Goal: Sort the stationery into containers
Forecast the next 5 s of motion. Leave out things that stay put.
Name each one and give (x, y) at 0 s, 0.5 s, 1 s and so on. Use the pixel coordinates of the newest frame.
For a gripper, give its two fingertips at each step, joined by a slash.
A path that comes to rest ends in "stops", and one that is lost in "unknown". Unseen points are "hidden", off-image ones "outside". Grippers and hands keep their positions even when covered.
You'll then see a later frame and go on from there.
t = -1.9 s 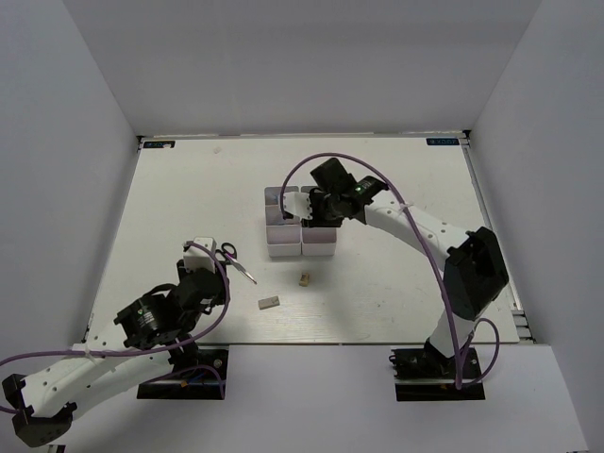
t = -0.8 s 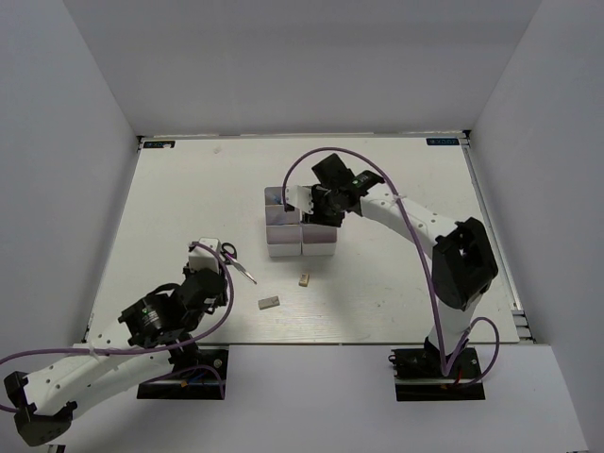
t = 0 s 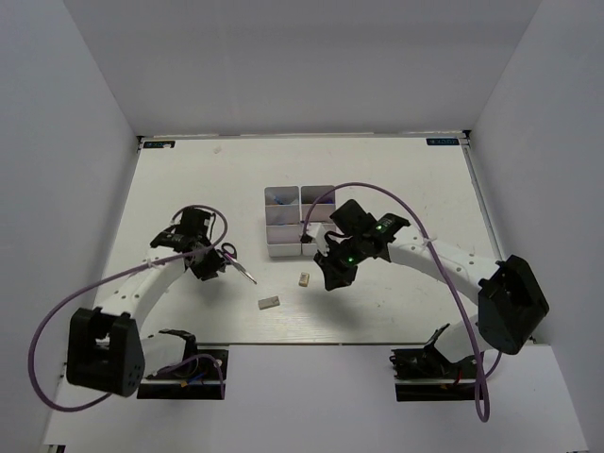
black-handled scissors: (237, 262) (237, 262) (235, 264) (233, 265) (246, 235) (271, 214) (287, 206) (286, 216) (299, 230) (306, 236) (306, 236)
robot's left gripper: (218, 273)/(223, 270) (218, 261)/(223, 256) (215, 263)/(219, 260) (217, 258)/(217, 258) (226, 226)/(226, 226) (269, 197)/(269, 197) (275, 190)/(275, 190) (274, 200)/(274, 200) (272, 204)/(281, 205) (277, 211)/(278, 211) (211, 275)/(240, 279)
robot's right gripper: (326, 288)/(326, 288) (322, 287)/(323, 285) (324, 282)/(326, 279) (328, 274)/(330, 270) (335, 263)/(335, 263) (346, 254)/(346, 254) (349, 252)/(349, 252) (349, 251)/(349, 251) (348, 253)/(349, 251) (340, 282)/(340, 277) (322, 308)/(320, 292)

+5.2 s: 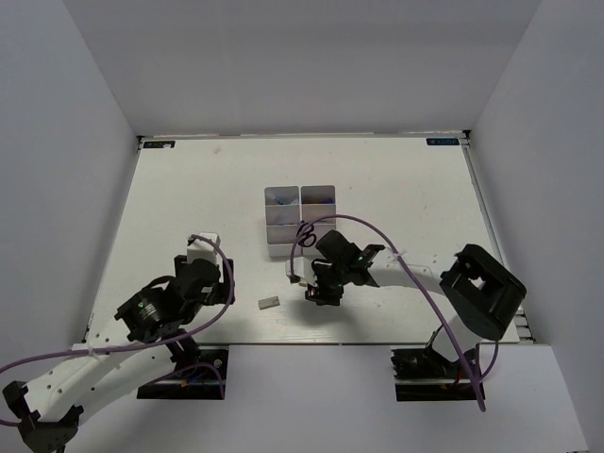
robot's left gripper: (204, 279)/(233, 282) (202, 282)/(231, 285) (203, 283)/(231, 286) (213, 286)/(237, 291) (228, 292)/(250, 299) (234, 294)/(255, 301) (242, 295)/(264, 302) (256, 287)/(271, 297) (265, 293)/(275, 304) (276, 294)/(279, 298) (341, 231)/(345, 235)
robot's right gripper: (317, 303)/(316, 287) (300, 288)/(302, 271) (297, 281)/(298, 271) (304, 289)/(305, 280) (321, 253)/(324, 243) (325, 239)/(329, 230) (322, 234)/(329, 222) (325, 231)/(331, 221) (352, 232)/(359, 224) (366, 239)/(380, 227) (397, 234)/(397, 234)

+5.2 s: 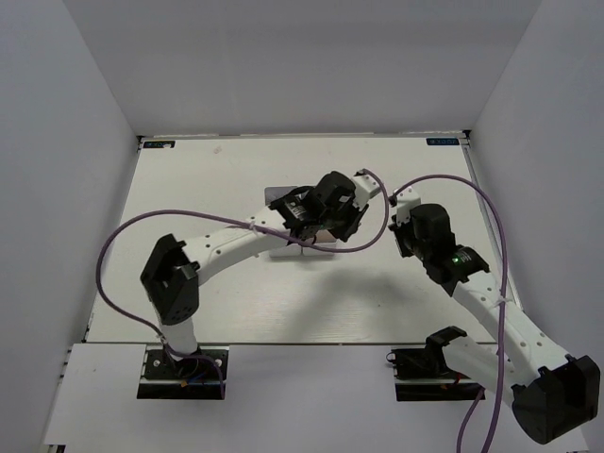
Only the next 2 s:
robot's left gripper: (352, 225)/(355, 228) (336, 220)/(340, 223) (328, 227)/(332, 229) (327, 224)/(330, 226) (298, 221)/(324, 240)
robot's right gripper: (400, 234)/(400, 234) (406, 233)/(406, 233) (408, 233)/(408, 233) (406, 234)/(407, 233) (388, 241)/(415, 231)

